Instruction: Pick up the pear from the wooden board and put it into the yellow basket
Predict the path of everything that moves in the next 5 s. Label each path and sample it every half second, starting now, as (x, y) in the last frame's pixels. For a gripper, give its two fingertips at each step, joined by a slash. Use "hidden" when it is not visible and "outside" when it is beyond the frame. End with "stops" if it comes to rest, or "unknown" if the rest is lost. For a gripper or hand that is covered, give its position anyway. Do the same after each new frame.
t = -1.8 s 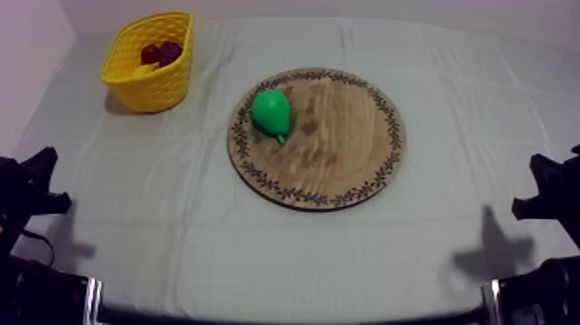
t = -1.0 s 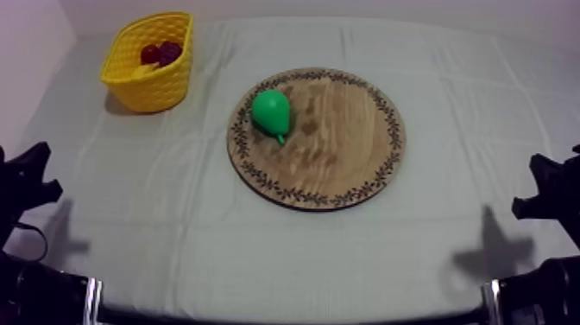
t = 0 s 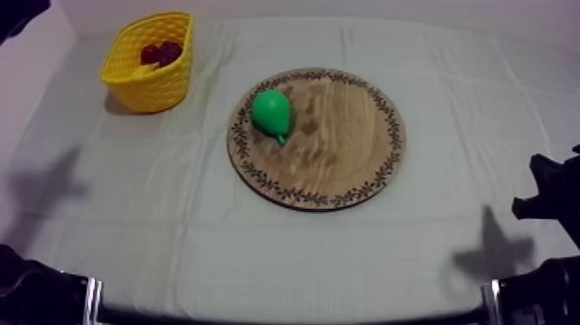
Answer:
robot's left gripper: (51, 4)/(51, 4) outside outside outside (210, 1)/outside (200, 10)/(261, 14) (212, 50)/(274, 56) (227, 88)/(282, 90) (242, 115)/(292, 119) (248, 110)/(293, 115) (250, 112)/(291, 119)

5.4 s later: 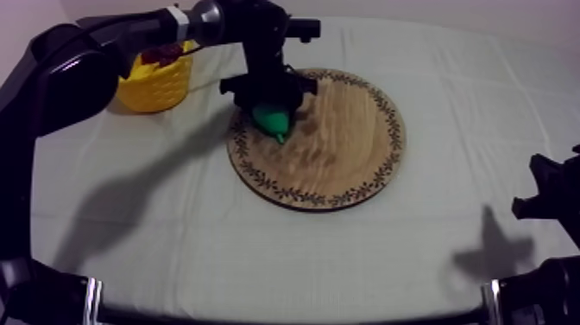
green pear: (271, 114) (255, 95) (188, 63) (121, 40) (83, 18) (115, 18) (138, 31) (146, 46) (151, 62) (155, 74) (155, 74)
robot's left gripper: (252, 113)/(289, 118) (246, 100)/(283, 106) (181, 53)/(221, 55) (97, 37)/(134, 39) (73, 13)/(107, 10) (106, 11)/(139, 11) (128, 25)/(162, 25) (115, 19)/(161, 17) outside (40, 10)/(40, 10) (27, 98)/(27, 98)

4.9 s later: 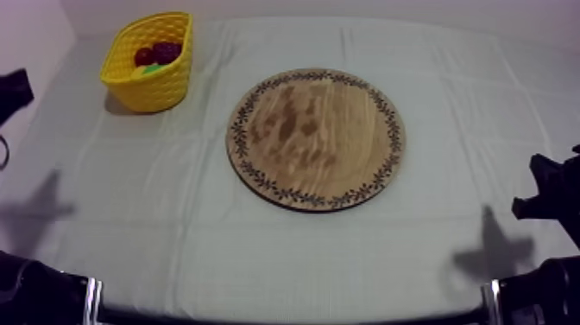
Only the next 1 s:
robot's left gripper: (26, 80)/(26, 80) (38, 139)/(38, 139) (48, 153)/(48, 153)

